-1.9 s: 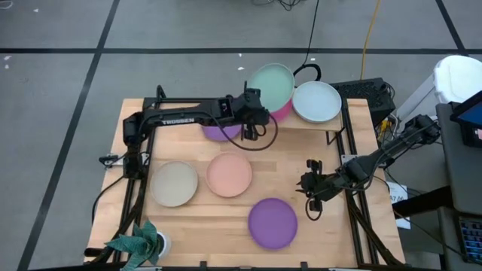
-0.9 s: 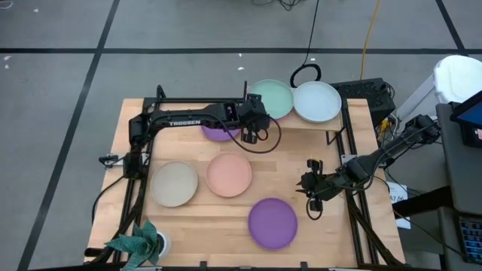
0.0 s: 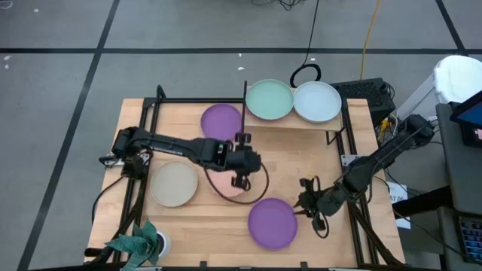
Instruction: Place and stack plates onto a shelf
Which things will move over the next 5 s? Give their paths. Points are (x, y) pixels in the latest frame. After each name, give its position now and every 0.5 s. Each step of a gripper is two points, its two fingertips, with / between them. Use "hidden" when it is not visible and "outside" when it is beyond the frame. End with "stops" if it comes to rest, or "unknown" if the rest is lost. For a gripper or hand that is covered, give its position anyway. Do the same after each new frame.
purple plate: (273, 224) (272, 223) (271, 222) (271, 222) (276, 214) (277, 212) (286, 187) (298, 157) (310, 126) (316, 110) (322, 94)
robot's left gripper: (254, 155)/(254, 163) (251, 182)/(250, 191) (247, 199)/(246, 208) (243, 205)/(243, 214) (239, 204)/(239, 213) (239, 204)/(239, 213) (240, 206)/(239, 215) (238, 211)/(237, 220) (238, 204)/(237, 212) stops
robot's right gripper: (293, 214)/(292, 209) (294, 240)/(292, 236) (292, 251)/(290, 246) (290, 243)/(287, 239) (290, 237)/(289, 235) (289, 236)/(289, 235) (288, 225)/(288, 225) (294, 194)/(294, 194) (305, 150)/(305, 150) (314, 120)/(314, 120) (312, 113)/(312, 113)

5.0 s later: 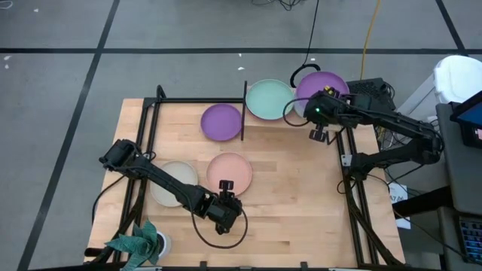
robot's left gripper: (238, 201)/(238, 209) (238, 201)/(238, 209) (238, 201)/(238, 209) (238, 201)/(238, 209) (238, 200)/(237, 209) (236, 200)/(236, 208) (234, 195)/(232, 210) (226, 188)/(225, 203) (221, 184)/(219, 198) (220, 188)/(219, 195) (222, 189)/(221, 193)
robot's right gripper: (312, 113)/(312, 113) (311, 112)/(311, 112) (309, 114)/(309, 114) (305, 114)/(306, 111) (303, 119)/(305, 114) (282, 160)/(283, 154) (285, 180)/(285, 175) stops

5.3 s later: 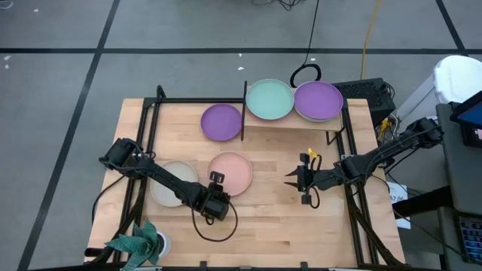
light pink plate: (230, 174) (232, 172) (245, 166) (255, 147) (263, 119) (270, 97) (270, 95) (270, 95) (270, 98) stops
robot's left gripper: (223, 189)/(222, 193) (224, 191)/(224, 192) (233, 189)/(232, 189) (248, 164)/(247, 165) (256, 127)/(255, 128) (260, 115)/(260, 116) (263, 113)/(263, 113) (260, 112)/(260, 113) (261, 112)/(260, 115) (256, 112)/(255, 122) (220, 144)/(220, 154)

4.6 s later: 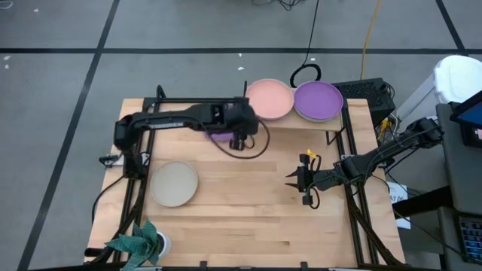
beige plate: (174, 184) (174, 184) (174, 184) (175, 183) (178, 182) (183, 179) (201, 181) (222, 190) (225, 190) (229, 189) (232, 187)
robot's left gripper: (251, 118)/(250, 128) (217, 149)/(216, 160) (198, 178)/(199, 188) (194, 191)/(196, 201) (190, 196)/(193, 205) (189, 200)/(189, 201) (199, 204)/(199, 204) (207, 209)/(207, 210) (210, 205)/(210, 206) (211, 204)/(210, 204) (215, 205)/(214, 206)
robot's right gripper: (285, 183)/(285, 177) (284, 183)/(284, 177) (284, 184)/(284, 179) (280, 181)/(280, 175) (279, 180)/(279, 174) (277, 182)/(277, 176) (269, 187)/(268, 181) (255, 208)/(253, 202) (249, 207)/(246, 202) stops

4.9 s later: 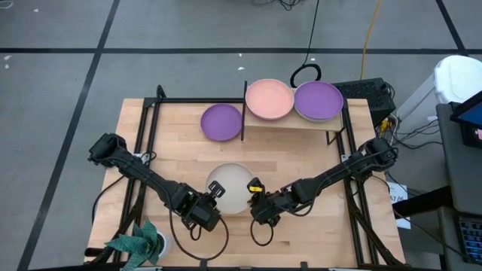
beige plate: (231, 188) (235, 184) (241, 177) (252, 162) (266, 140) (285, 110) (304, 90) (317, 90) (319, 94) (318, 97) (318, 99)
robot's left gripper: (215, 205)/(214, 206) (218, 201)/(217, 203) (236, 191)/(233, 204) (236, 187)/(235, 201) (236, 183)/(237, 198) (234, 170)/(236, 184) (234, 168)/(236, 182) (233, 168)/(236, 182) (232, 168)/(235, 182) (231, 167)/(235, 181) (224, 157)/(228, 170)
robot's right gripper: (248, 204)/(247, 202) (248, 203)/(248, 203) (254, 197)/(254, 197) (268, 187)/(268, 187) (272, 167)/(272, 167) (283, 136)/(283, 136) (306, 108)/(306, 108) (313, 110)/(313, 110) (314, 112)/(314, 112) (312, 115)/(313, 114) (313, 118)/(315, 112)

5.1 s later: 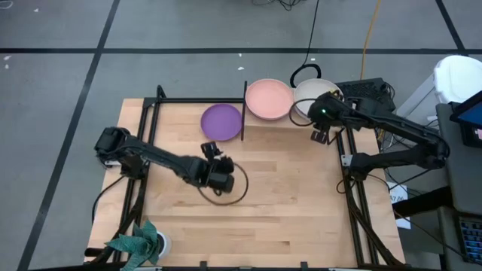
purple plate: (221, 122) (221, 122) (221, 122) (221, 122) (217, 114) (212, 107) (212, 97) (232, 80) (264, 83) (272, 90) (271, 96)
robot's left gripper: (223, 152)/(227, 164) (219, 130)/(221, 143) (223, 135)/(222, 143) (219, 135)/(220, 143) (219, 140)/(219, 143) (217, 137)/(217, 138) (216, 119)/(216, 120) (232, 105)/(232, 106) (266, 106)/(266, 106) (268, 111)/(268, 112) (267, 115)/(267, 116)
robot's right gripper: (312, 119)/(315, 113) (292, 144)/(294, 137) (290, 153)/(290, 146) (288, 153)/(288, 146) (286, 151)/(286, 145) (287, 152)/(287, 145) (295, 149)/(296, 142) (302, 151)/(303, 144) (305, 155)/(306, 148) stops

